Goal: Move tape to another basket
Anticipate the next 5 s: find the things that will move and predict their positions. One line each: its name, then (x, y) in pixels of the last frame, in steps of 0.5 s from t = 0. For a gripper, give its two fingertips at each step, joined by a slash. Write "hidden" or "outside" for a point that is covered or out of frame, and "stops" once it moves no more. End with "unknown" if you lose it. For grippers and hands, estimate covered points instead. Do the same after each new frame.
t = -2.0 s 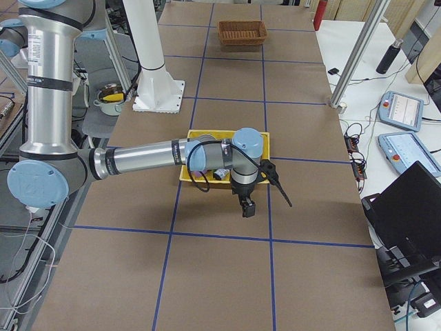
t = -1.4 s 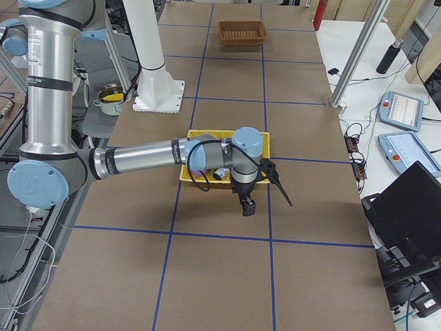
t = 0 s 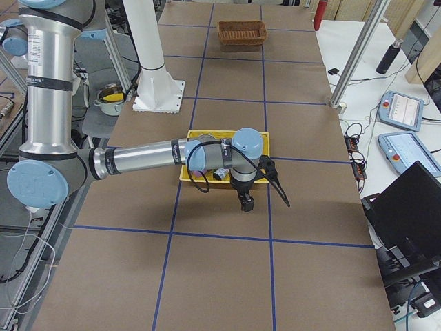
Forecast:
yellow tape roll: hidden hidden (231, 152) (231, 152) (231, 152) (231, 152) (233, 148) (236, 132) (234, 100) (229, 81) (224, 72)
robot's right gripper: (235, 186)/(244, 207) (238, 177)/(248, 197) (239, 150)/(251, 165) (233, 145)/(244, 159) (230, 153)/(240, 165) (229, 157)/(236, 166) (231, 153)/(234, 157) (242, 134)/(244, 138) (242, 110)/(244, 114) (228, 90)/(230, 94) (226, 82)/(227, 86)

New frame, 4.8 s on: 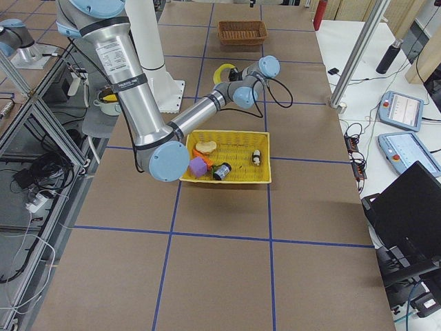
yellow tape roll: (225, 75) (222, 68) (221, 60) (221, 52) (219, 46) (218, 42) (218, 38) stops
robot's left gripper: (253, 6)/(250, 9) (253, 8)/(251, 11) (253, 9)/(252, 11) (251, 15)/(252, 14) (247, 22)/(249, 18) (241, 27)/(244, 20) (231, 33)/(235, 20) (224, 34)/(228, 19) (221, 33)/(226, 18) (218, 33)/(223, 19) (216, 33)/(220, 20)
robot's right gripper: (227, 85)/(229, 89) (224, 78)/(225, 82) (222, 71)/(223, 75) (221, 61)/(221, 65) (220, 55)/(220, 59) (218, 49)/(218, 53) (218, 46)/(218, 50) (215, 43)/(215, 47) stops

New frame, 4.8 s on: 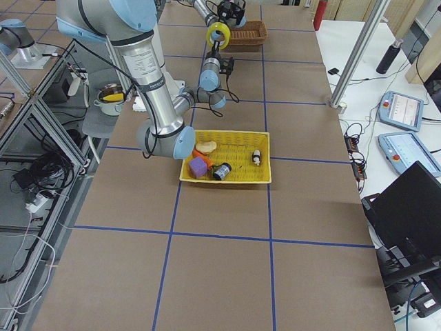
yellow tape roll: (218, 36) (216, 35) (215, 34) (219, 32) (229, 29) (240, 25) (250, 21) (258, 16) (258, 16) (255, 18) (250, 24)
robot's left gripper: (217, 33)/(221, 19) (216, 32)/(219, 22) (215, 28)/(217, 24) (215, 27)/(216, 23) (221, 25)/(222, 21) (243, 19)/(244, 15) (252, 18)/(252, 15) (257, 17)/(258, 16) (258, 17)/(258, 17) (249, 24)/(250, 24) (243, 32)/(243, 33)
robot's right gripper: (216, 43)/(215, 47) (216, 43)/(215, 47) (218, 39)/(214, 49) (216, 44)/(211, 58) (220, 50)/(217, 65) (231, 58)/(233, 75) (249, 72)/(251, 90) (257, 104)/(261, 123) (261, 138)/(268, 156) (260, 165)/(269, 184) (257, 170)/(266, 189)

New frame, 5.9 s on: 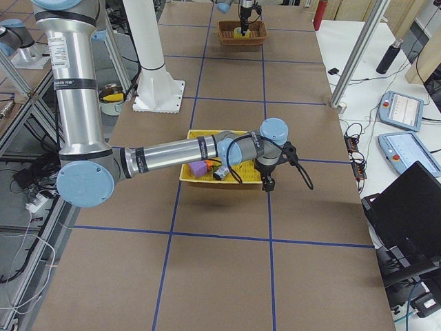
robot's left gripper: (241, 35)/(242, 37) (244, 25)/(246, 30) (251, 8)/(251, 13) outside/(250, 2) outside/(247, 4) stops
robot's right gripper: (256, 169)/(264, 188) (257, 166)/(265, 186) (261, 170)/(268, 191) (256, 183)/(260, 205) (250, 187)/(254, 209) (249, 189)/(253, 212) (248, 187)/(253, 209) (247, 184)/(252, 206) (247, 185)/(252, 206) (246, 187)/(250, 209) (244, 187)/(249, 209)

